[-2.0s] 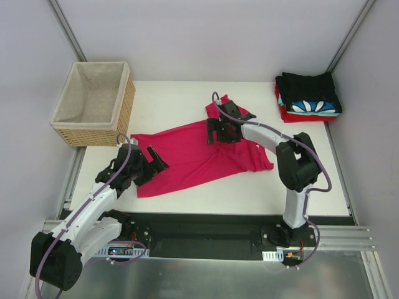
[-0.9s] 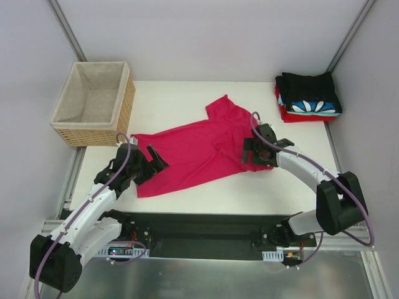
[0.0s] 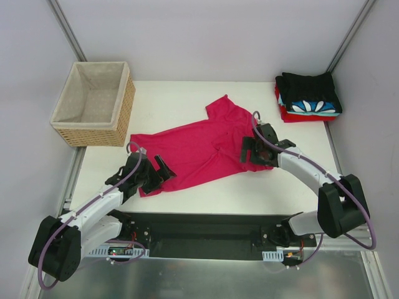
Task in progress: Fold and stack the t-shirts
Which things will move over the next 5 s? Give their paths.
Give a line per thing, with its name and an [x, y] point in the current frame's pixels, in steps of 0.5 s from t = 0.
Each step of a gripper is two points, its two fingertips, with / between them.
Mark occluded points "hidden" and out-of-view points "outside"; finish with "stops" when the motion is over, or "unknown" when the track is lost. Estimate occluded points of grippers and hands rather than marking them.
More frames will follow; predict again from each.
robot's left gripper: [160, 186]/[175, 175] [159, 186]/[175, 176] [156, 189]/[172, 178] [155, 191]/[171, 180] [155, 190]/[171, 179] [154, 190]/[171, 180] [154, 190]/[170, 180] [153, 190]/[169, 180] [157, 183]/[173, 173] [164, 189]/[180, 180] [164, 188]/[180, 179]
robot's right gripper: [242, 160]/[263, 163] [244, 162]/[263, 165] [252, 150]/[271, 154] [254, 140]/[272, 145] [246, 136]/[266, 140] [247, 143]/[265, 147] [257, 137]/[274, 142] [260, 134]/[278, 140] [263, 140]/[282, 146] [274, 146]/[292, 155] [276, 148]/[284, 153]

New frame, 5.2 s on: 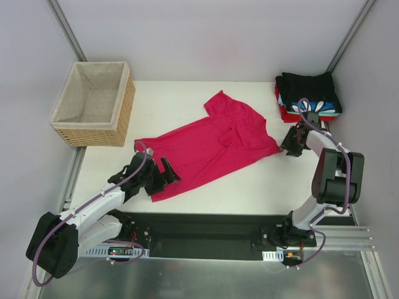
robot's left gripper: [164, 188]/[180, 179] [164, 188]/[180, 179] [164, 188]/[180, 179] [164, 188]/[180, 179] [164, 189]/[180, 180] [164, 189]/[180, 180] [164, 188]/[180, 179] [164, 189]/[180, 180] [164, 189]/[180, 180] [165, 181]/[182, 173] [167, 170]/[185, 163]
robot's right gripper: [281, 149]/[287, 153] [285, 148]/[290, 152] [283, 139]/[288, 143] [281, 141]/[286, 144] [281, 146]/[286, 149] [280, 146]/[285, 149] [279, 148]/[281, 149] [285, 147]/[285, 147] [285, 144]/[289, 146] [271, 116]/[290, 124] [239, 144]/[258, 147]

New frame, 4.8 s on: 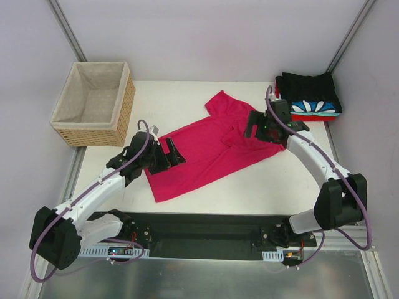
pink-red t-shirt: [207, 148] [207, 148] [207, 148] [209, 148] [210, 149] [210, 149] [211, 149] [211, 149] [211, 149] [211, 149] [215, 155]
robot's left gripper: [168, 167]/[185, 161] [166, 174]/[185, 167] [167, 174]/[185, 166] [166, 176]/[184, 169] [166, 177]/[184, 169] [166, 175]/[183, 168] [164, 177]/[182, 169] [163, 177]/[180, 169] stops
robot's right gripper: [244, 135]/[264, 139] [238, 146]/[257, 148] [256, 140]/[274, 147] [259, 138]/[277, 145] [261, 143]/[278, 150] [263, 162]/[282, 169] [267, 143]/[287, 150] [262, 140]/[281, 147] [260, 139]/[278, 146] [258, 144]/[276, 151] [258, 163]/[276, 171]

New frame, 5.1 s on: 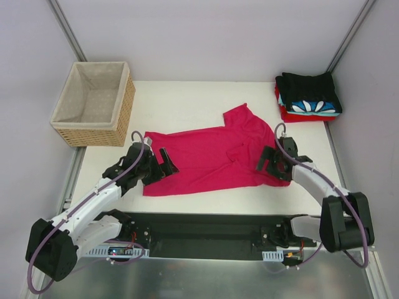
pink-red t-shirt: [216, 156] [216, 157] [216, 158] [216, 158] [217, 159] [215, 171] [214, 177] stops
robot's left gripper: [161, 178]/[178, 170] [159, 181]/[177, 174] [164, 176]/[182, 168] [169, 177]/[185, 169] [172, 181]/[186, 172] [165, 193]/[178, 185] [159, 200]/[173, 190] [158, 155]/[176, 146] [147, 148]/[163, 136] [146, 149]/[160, 136] [145, 145]/[157, 134]
robot's right gripper: [258, 169]/[277, 176] [261, 187]/[280, 196] [249, 161]/[269, 166] [238, 162]/[257, 166] [231, 169]/[249, 171] [230, 191]/[250, 191] [243, 200]/[264, 200] [239, 143]/[263, 143] [248, 130]/[269, 132] stops

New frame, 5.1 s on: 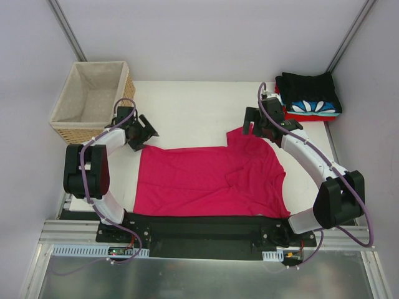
pink-red t-shirt: [213, 178] [213, 178] [213, 178] [213, 178] [213, 178] [213, 178] [213, 178] [213, 178] [213, 178] [218, 172] [223, 167]
robot's left gripper: [145, 145]/[157, 135] [146, 146]/[152, 141] [143, 149]/[148, 146] [145, 149]/[145, 149] [147, 149]/[147, 149] [153, 152]/[153, 152] [154, 153]/[154, 152] [154, 152]/[154, 152] [154, 152]/[154, 152] [155, 149]/[155, 149] [163, 148]/[163, 147]
robot's right gripper: [246, 129]/[267, 132] [245, 130]/[266, 132] [245, 134]/[266, 137] [245, 135]/[266, 138] [245, 134]/[266, 137] [246, 129]/[263, 135] [244, 117]/[258, 122] [248, 124]/[257, 128] [252, 127]/[252, 127] [258, 114]/[258, 114] [264, 108]/[264, 108]

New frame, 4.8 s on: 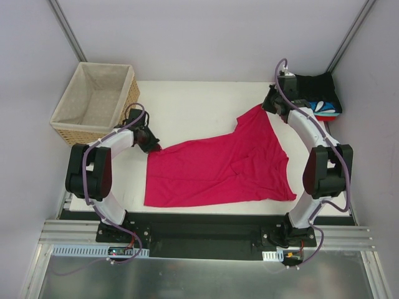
pink-red t-shirt: [223, 167] [223, 167] [221, 171] [220, 173] [220, 177] [220, 178] stops
robot's left gripper: [161, 148]/[161, 148] [163, 139]/[163, 139] [152, 145]/[152, 145] [151, 148]/[151, 148] [148, 159]/[148, 159] [147, 163]/[147, 163] [146, 172]/[146, 172] [145, 174]/[147, 173] [138, 182]/[152, 171] [143, 162]/[157, 151] [156, 165]/[169, 155]
robot's right gripper: [264, 105]/[264, 105] [270, 108]/[270, 108] [275, 128]/[275, 128] [282, 138]/[282, 138] [285, 154]/[285, 154] [285, 165]/[285, 165] [286, 169]/[286, 169] [286, 177]/[286, 177] [278, 174]/[298, 185] [266, 148]/[286, 156] [261, 148]/[280, 156]

